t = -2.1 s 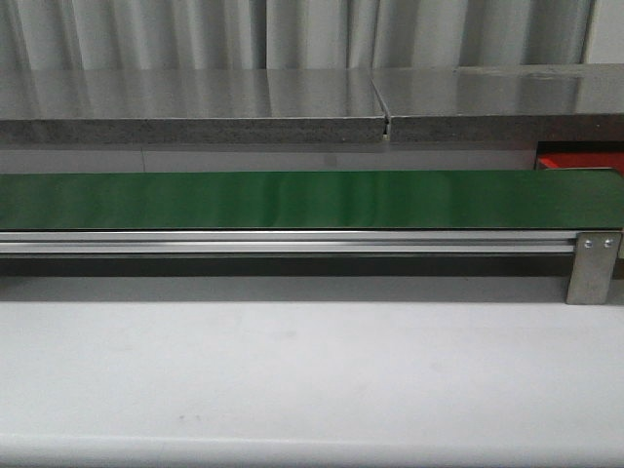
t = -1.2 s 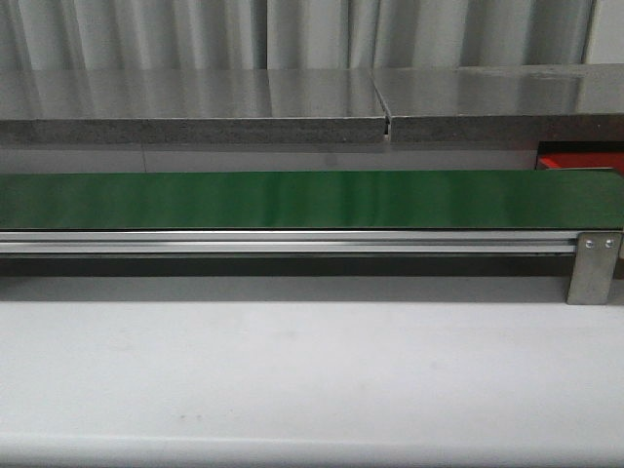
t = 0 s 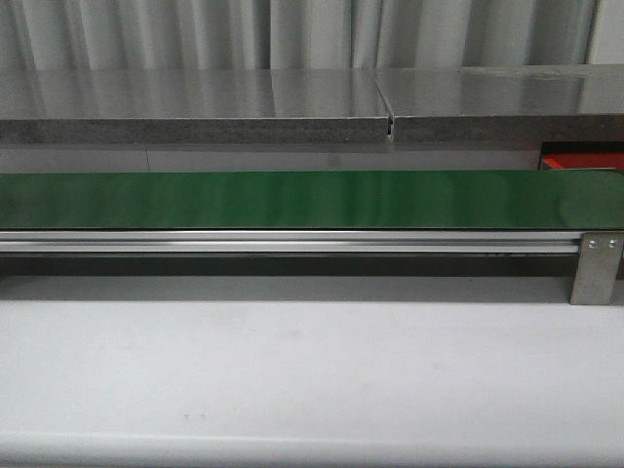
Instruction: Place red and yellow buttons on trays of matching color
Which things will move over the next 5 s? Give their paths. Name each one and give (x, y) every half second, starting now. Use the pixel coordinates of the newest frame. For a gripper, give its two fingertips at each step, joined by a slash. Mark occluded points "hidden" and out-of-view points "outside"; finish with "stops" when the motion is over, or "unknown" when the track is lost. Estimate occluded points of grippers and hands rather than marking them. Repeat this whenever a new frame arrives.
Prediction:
red push button: hidden hidden hidden hidden (1, 173) (10, 163) (29, 163) (50, 163) (69, 163) (88, 163) (107, 163)

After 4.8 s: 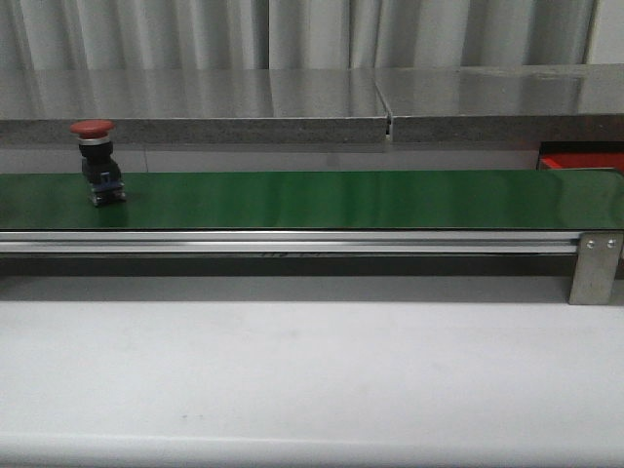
red push button: (99, 163) (119, 163) (138, 163) (157, 163) (177, 163) (196, 163) (216, 163) (236, 163) (256, 163) (276, 163) (297, 162)
yellow push button: hidden hidden hidden hidden hidden hidden hidden hidden (10, 163) (26, 163) (45, 162)

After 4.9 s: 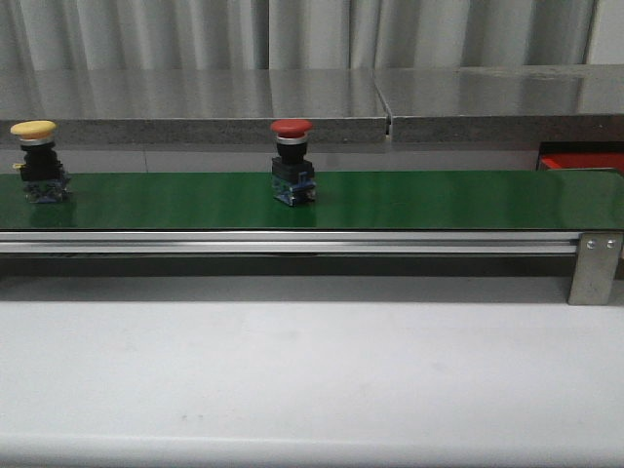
red push button: (293, 162) (313, 162) (334, 162) (354, 162) (373, 162) (411, 139) (527, 50) (621, 72) (619, 130) (618, 143) (615, 155)
yellow push button: (41, 162) (60, 162) (79, 162) (99, 162) (118, 162) (137, 162) (156, 162) (176, 161) (197, 161) (216, 161) (236, 161)
robot's right gripper: outside (512, 33)/(546, 33) (405, 93)/(430, 85) (353, 129)/(377, 119) (348, 132)/(370, 123) (366, 128)/(380, 120) (520, 3)/outside (610, 48)/outside (603, 117)/outside (602, 130)/outside (601, 130)/outside

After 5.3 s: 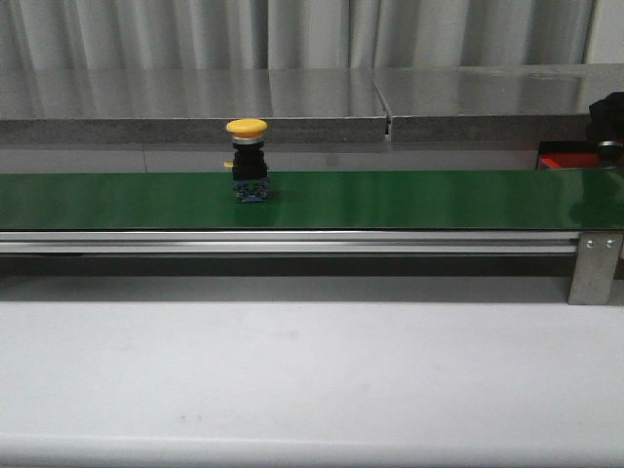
yellow push button: (249, 161) (268, 161) (288, 161) (307, 160) (329, 160) (352, 160) (372, 160) (415, 136) (457, 99) hidden hidden
robot's right gripper: (596, 130)/outside (599, 106)/outside (571, 42)/(599, 40) (486, 95)/(500, 90) (382, 112)/(391, 101) (354, 103)/(368, 88) (353, 151)/(366, 136) (387, 145)/(396, 135) (513, 81)/(527, 75) outside outside

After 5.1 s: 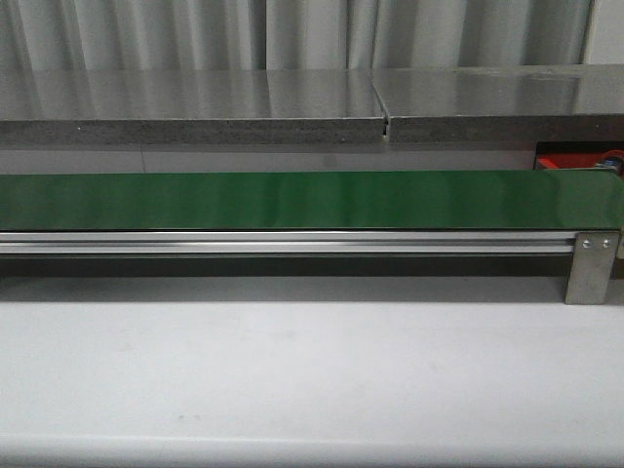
robot's right gripper: outside outside outside outside outside outside (608, 100)/outside outside outside outside outside

